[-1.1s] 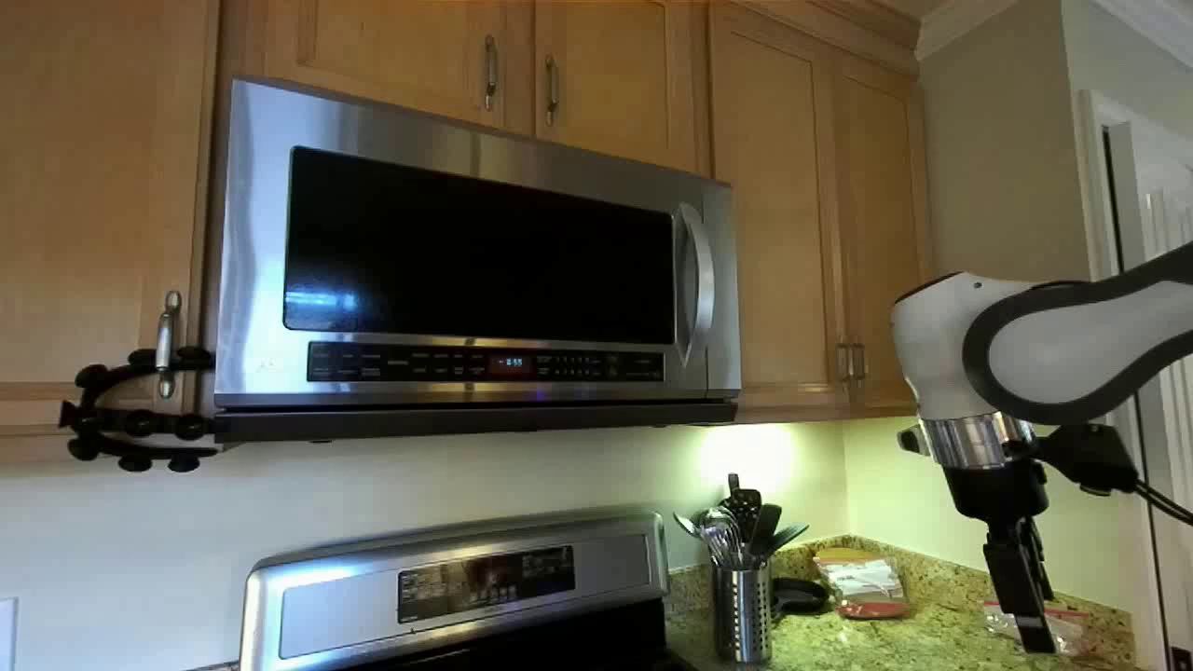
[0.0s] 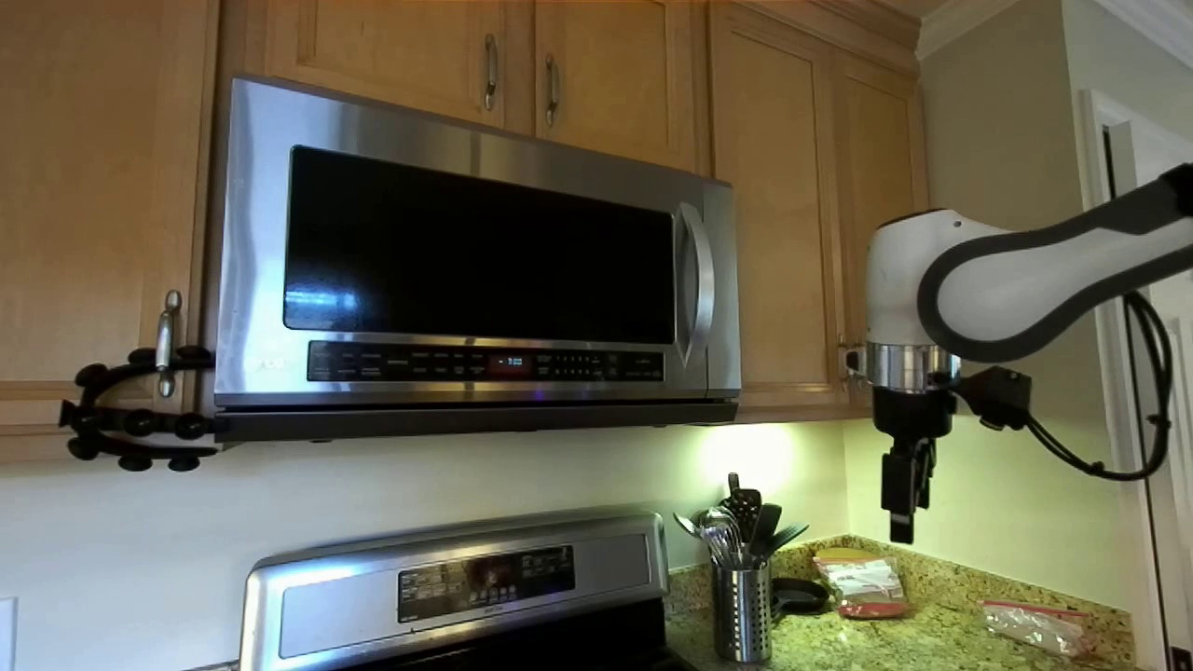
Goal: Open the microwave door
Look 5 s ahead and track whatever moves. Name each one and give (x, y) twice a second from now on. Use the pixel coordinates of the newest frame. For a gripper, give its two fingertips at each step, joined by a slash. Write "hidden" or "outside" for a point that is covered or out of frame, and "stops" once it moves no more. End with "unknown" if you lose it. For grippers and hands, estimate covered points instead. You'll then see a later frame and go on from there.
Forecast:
stainless steel microwave door: (470, 265) (470, 265) (470, 265) (470, 265) (470, 265) (470, 265) (470, 265) (470, 265) (471, 264) (481, 257) (492, 250)
black robot gripper: (900, 539)/(923, 505) (842, 489)/(868, 462) (790, 444)/(821, 423) (746, 397)/(783, 381) (714, 331)/(759, 328) (702, 311)/(741, 311) (696, 307)/(724, 307) (690, 304)/(708, 304) (697, 302)/(711, 302) (723, 307)/(739, 309) (742, 332)/(761, 332)

